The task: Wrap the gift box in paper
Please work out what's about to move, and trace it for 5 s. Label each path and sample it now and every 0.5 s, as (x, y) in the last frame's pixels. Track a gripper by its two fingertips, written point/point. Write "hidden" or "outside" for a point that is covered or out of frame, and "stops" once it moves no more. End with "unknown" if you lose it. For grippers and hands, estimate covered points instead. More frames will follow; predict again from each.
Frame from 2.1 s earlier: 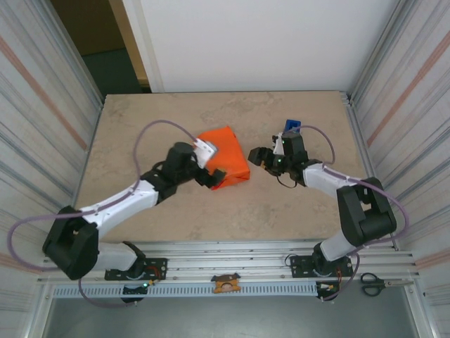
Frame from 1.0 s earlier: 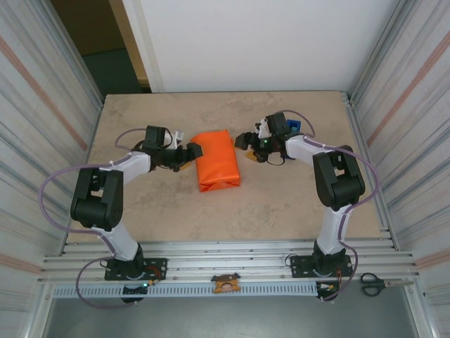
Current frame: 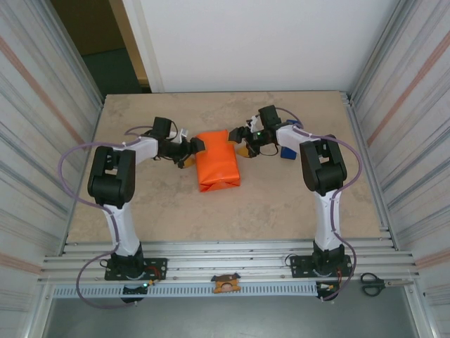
robot's left gripper: (196, 160)/(206, 151) (197, 157)/(206, 149) (198, 150)/(207, 143) (198, 154)/(208, 147) (199, 159)/(209, 154) (198, 157)/(209, 153) (202, 154)/(214, 153) (200, 161)/(213, 163) (199, 166)/(212, 168) stops
robot's right gripper: (227, 142)/(236, 151) (226, 141)/(234, 149) (228, 136)/(236, 144) (229, 140)/(237, 146) (230, 150)/(239, 154) (229, 147)/(239, 151) (231, 147)/(242, 150) (230, 160)/(240, 158) (226, 167)/(240, 160) (227, 161)/(245, 153) (226, 159)/(244, 153)

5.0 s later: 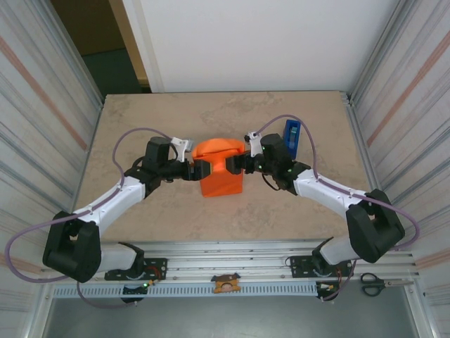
robot's left gripper: (199, 166)/(212, 168) (197, 165)/(211, 167) (195, 167)/(208, 169) (195, 166)/(209, 168) (197, 165)/(210, 167) (194, 161)/(208, 164) (179, 152)/(199, 158) (177, 158)/(196, 165) (182, 162)/(199, 167) (194, 162)/(211, 165) (193, 164)/(207, 164)
robot's right gripper: (226, 159)/(244, 153) (231, 158)/(252, 154) (235, 150)/(258, 149) (227, 165)/(248, 157) (226, 162)/(247, 150) (227, 160)/(243, 154) (228, 161)/(243, 156) stops

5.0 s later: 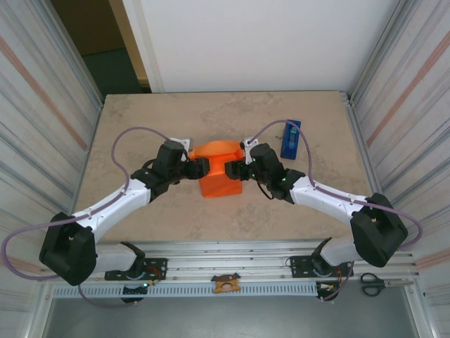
robot's right gripper: (227, 164)/(242, 159) (227, 159)/(240, 155) (231, 160)/(242, 158) (231, 160)/(241, 158) (230, 161)/(242, 158) (231, 160)/(243, 158) (230, 160)/(242, 158) (230, 160)/(241, 158) (232, 156)/(246, 153) (235, 158)/(244, 156) (237, 158)/(240, 157)

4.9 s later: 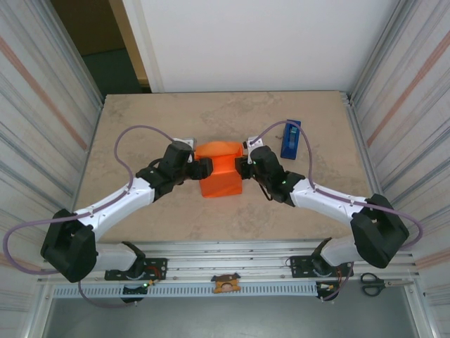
robot's left gripper: (192, 164)/(209, 164) (193, 164)/(209, 164) (193, 164)/(210, 164) (194, 164)/(210, 164) (194, 164)/(210, 164) (195, 164)/(211, 163) (195, 164)/(211, 163) (194, 160)/(211, 160) (194, 161)/(204, 161) (197, 163)/(202, 163) (199, 163)/(199, 163)
robot's right gripper: (238, 158)/(242, 157) (239, 157)/(239, 157) (240, 156)/(240, 156) (240, 155)/(244, 154) (238, 151)/(242, 150) (239, 149)/(242, 148) (233, 151)/(251, 147) (230, 159)/(246, 156) stops

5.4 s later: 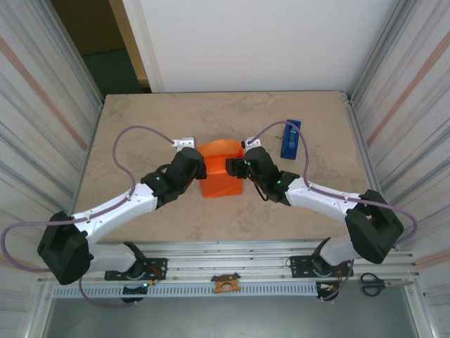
robot's left gripper: (196, 159)/(200, 159) (196, 153)/(201, 153) (193, 149)/(201, 149) (188, 151)/(209, 152) (191, 158)/(210, 159) stops
robot's right gripper: (230, 159)/(246, 156) (231, 160)/(247, 157) (231, 160)/(246, 157) (230, 160)/(246, 157) (227, 159)/(244, 156) (259, 136)/(269, 139) (244, 153)/(253, 156) (238, 154)/(247, 157) (233, 159)/(243, 161) (238, 152)/(247, 155) (231, 153)/(240, 155)

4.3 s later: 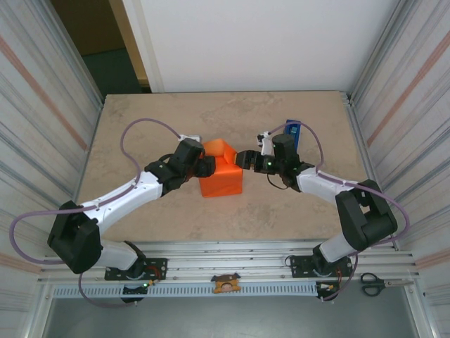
robot's left gripper: (192, 161)/(210, 162) (191, 160)/(210, 161) (192, 161)/(210, 161) (188, 156)/(208, 156) (218, 154)/(220, 155) (225, 156)/(225, 156) stops
robot's right gripper: (234, 158)/(245, 160) (232, 151)/(241, 154) (231, 158)/(240, 160) (230, 159)/(239, 161) (230, 159)/(239, 161) (231, 160)/(239, 162) (231, 160)/(239, 162) (232, 150)/(239, 146) (228, 157)/(231, 148) (228, 154)/(228, 151) (228, 154)/(228, 152)

